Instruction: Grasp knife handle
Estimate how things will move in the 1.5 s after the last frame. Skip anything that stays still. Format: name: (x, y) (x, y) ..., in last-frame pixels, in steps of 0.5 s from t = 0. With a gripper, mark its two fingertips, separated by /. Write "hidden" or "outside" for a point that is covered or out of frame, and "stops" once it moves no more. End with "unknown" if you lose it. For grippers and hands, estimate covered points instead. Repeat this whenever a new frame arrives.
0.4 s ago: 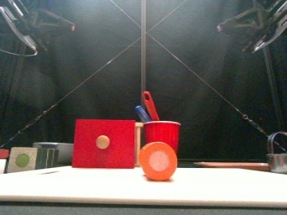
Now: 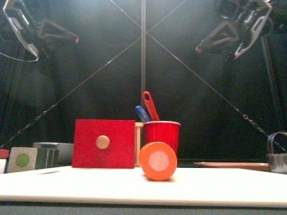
left gripper: (78, 40)/(77, 40) (75, 53)/(74, 53) (74, 63)/(73, 63) (73, 69)/(72, 69)
right gripper: (198, 50)/(199, 51) (183, 72)/(184, 72) (177, 88)/(178, 88) (149, 94)/(161, 97)

